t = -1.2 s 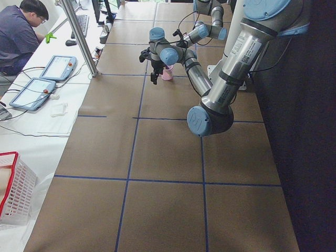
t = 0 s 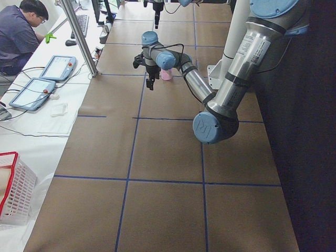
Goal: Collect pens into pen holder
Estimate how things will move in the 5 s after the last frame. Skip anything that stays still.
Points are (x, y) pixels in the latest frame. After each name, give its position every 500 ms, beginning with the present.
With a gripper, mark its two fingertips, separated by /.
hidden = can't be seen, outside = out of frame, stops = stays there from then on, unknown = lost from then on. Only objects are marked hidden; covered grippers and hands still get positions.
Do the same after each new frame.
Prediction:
robot's left gripper: (152, 90)/(158, 80) (139, 109)/(147, 98) (134, 137)/(142, 123) (139, 165)/(146, 147) (150, 177)/(155, 158) (153, 181)/(158, 162) stops
robot's right gripper: (157, 28)/(157, 22) (159, 8)/(156, 3) outside outside stops

